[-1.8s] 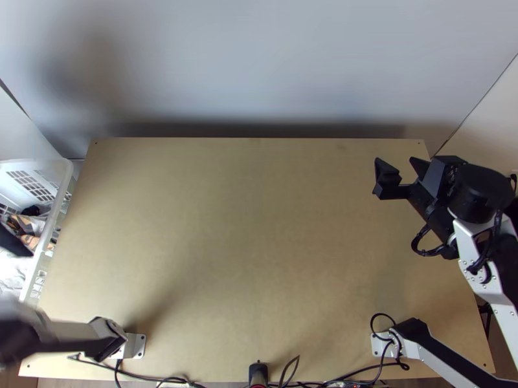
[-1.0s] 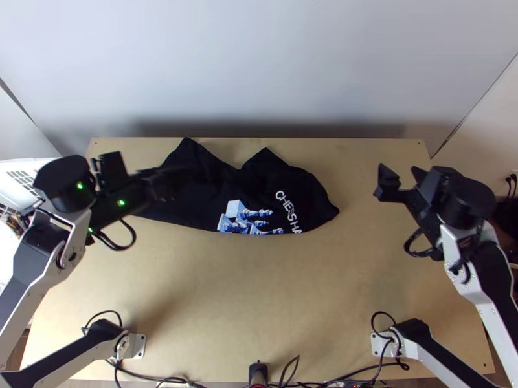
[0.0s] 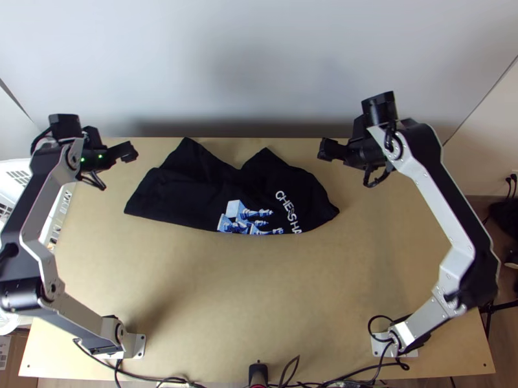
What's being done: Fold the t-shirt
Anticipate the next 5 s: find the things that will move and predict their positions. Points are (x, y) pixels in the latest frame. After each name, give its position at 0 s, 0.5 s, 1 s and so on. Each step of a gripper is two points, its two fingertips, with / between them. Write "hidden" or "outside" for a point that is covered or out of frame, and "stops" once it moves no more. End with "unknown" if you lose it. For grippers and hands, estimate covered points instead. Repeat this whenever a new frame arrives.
black printed t-shirt: (232, 193) (232, 193) (232, 193) (233, 192) (234, 192) (234, 193) (234, 193) (234, 194) (234, 194) (230, 186) (231, 142)
robot's left gripper: (118, 162)/(141, 154) (134, 156)/(157, 149) (131, 155)/(153, 147) (125, 157)/(147, 150) (146, 151)/(168, 145) (174, 145)/(195, 141) (171, 143)/(192, 143) (169, 143)/(190, 142) (179, 148)/(197, 145) (185, 132)/(185, 132) (132, 70)/(132, 70)
robot's right gripper: (313, 156)/(342, 163) (313, 168)/(336, 181) (299, 174)/(319, 186) (311, 173)/(312, 174) (326, 176)/(328, 176) (325, 180)/(326, 180) (324, 181)/(325, 181) (323, 185)/(324, 186) (323, 186)/(324, 186) (325, 176)/(327, 177) (357, 132)/(359, 132)

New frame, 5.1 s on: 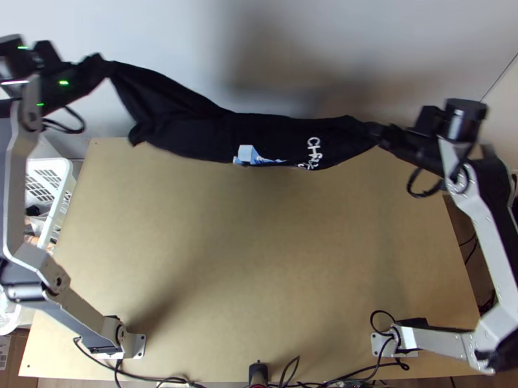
black printed t-shirt: (231, 131) (240, 168) (275, 184) (279, 190) (287, 193) (295, 194) (289, 196) (289, 197) (289, 197) (289, 197) (292, 193)
robot's left gripper: (117, 66)/(117, 66) (90, 66)/(90, 66) (125, 122)/(125, 122) (153, 167)/(153, 167) (160, 127)/(173, 120) (145, 125)/(170, 122) (190, 221)/(211, 230) (219, 253)/(239, 259) (230, 254)/(249, 260) (233, 249)/(252, 254) (240, 247)/(251, 250)
robot's right gripper: (367, 130)/(369, 131) (414, 114)/(414, 114) (416, 115)/(417, 115) (406, 117)/(406, 117) (396, 120)/(397, 121) (380, 130)/(381, 131) (373, 135)/(373, 136) (373, 139)/(374, 140) (371, 138)/(372, 139) stops

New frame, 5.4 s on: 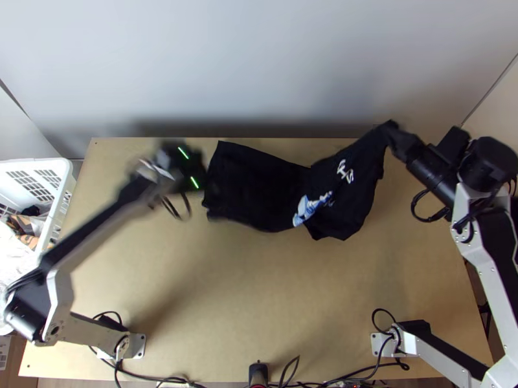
black printed t-shirt: (294, 189) (277, 201) (260, 213) (251, 203) (275, 140) (281, 210) (263, 271) (261, 263) (262, 238) (258, 221) (253, 219)
robot's left gripper: (238, 184)/(238, 184) (109, 61)/(109, 61) (43, 100)/(43, 100) (104, 96)/(104, 96) (102, 77)/(102, 77) (58, 100)/(58, 100) (137, 178)/(137, 178) (155, 190)/(155, 190) (155, 158)/(155, 158) (145, 147)/(145, 147) (123, 144)/(139, 129)
robot's right gripper: (379, 125)/(380, 126) (435, 105)/(436, 105) (490, 149)/(490, 147) (408, 96)/(409, 97) (442, 78)/(443, 78) (508, 151)/(508, 150) (388, 185)/(389, 185) (379, 185)/(380, 186) (380, 153)/(380, 153) (359, 147)/(359, 147) (350, 133)/(367, 149)

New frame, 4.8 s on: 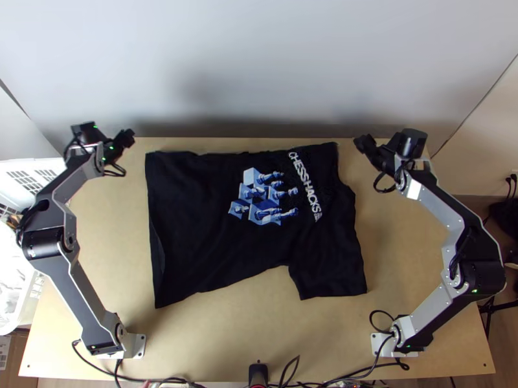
robot's left gripper: (127, 147)/(137, 137) (123, 166)/(145, 153) (128, 218)/(152, 209) (128, 221)/(152, 212) (123, 220)/(146, 211) (121, 219)/(145, 210) (119, 222)/(144, 213) (116, 223)/(140, 214) (116, 234)/(141, 227) (131, 282)/(156, 273) (143, 298)/(168, 291)
robot's right gripper: (349, 137)/(361, 149) (358, 165)/(377, 183) (357, 222)/(375, 241) (341, 224)/(358, 240) (344, 248)/(363, 264) (343, 269)/(363, 282) (350, 271)/(358, 275) (350, 273)/(360, 278) (358, 277)/(358, 278) stops

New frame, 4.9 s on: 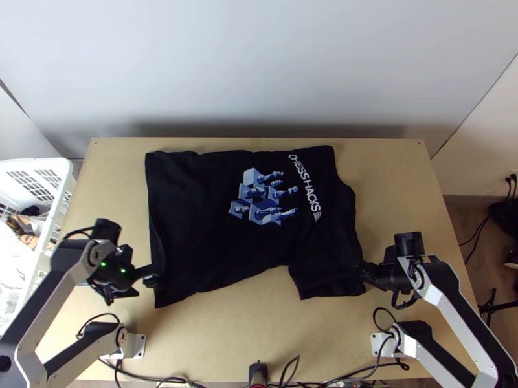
black printed t-shirt: (253, 219) (253, 219) (252, 211) (245, 181) (234, 186) (256, 241) (260, 160) (285, 190) (263, 217) (241, 243) (230, 257)
robot's left gripper: (139, 297)/(165, 289) (154, 292)/(170, 290) (161, 261)/(161, 261) (115, 161)/(115, 161) (14, 117)/(14, 117) (3, 112)/(3, 112) (20, 92)/(20, 92) outside outside (117, 165)/(117, 165) (144, 178)/(144, 178)
robot's right gripper: (358, 278)/(358, 278) (358, 278)/(358, 278) (358, 258)/(358, 258) (390, 171)/(390, 171) (511, 122)/(511, 122) (511, 82)/(511, 82) (508, 24)/(508, 24) outside outside (345, 172)/(345, 172) (358, 169)/(358, 169)

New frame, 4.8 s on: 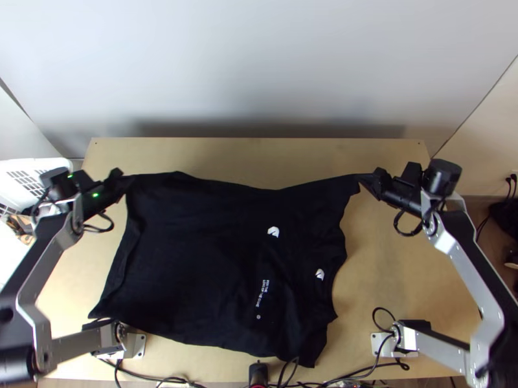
black printed t-shirt: (228, 259) (233, 255) (237, 249) stops
robot's left gripper: (137, 179)/(137, 179) (156, 170)/(156, 170) (171, 156)/(171, 156) (172, 157)/(172, 157) (164, 156)/(178, 146) (161, 163)/(179, 150) (173, 179)/(193, 168) (171, 173)/(190, 164) (172, 168)/(176, 166) (171, 164)/(171, 164) (169, 165)/(169, 165)
robot's right gripper: (353, 174)/(353, 174) (356, 163)/(356, 163) (352, 158)/(352, 158) (346, 156)/(346, 156) (343, 158)/(343, 158) (341, 164)/(341, 164) (341, 165)/(341, 165) (341, 170)/(341, 170) (337, 174)/(337, 174) stops

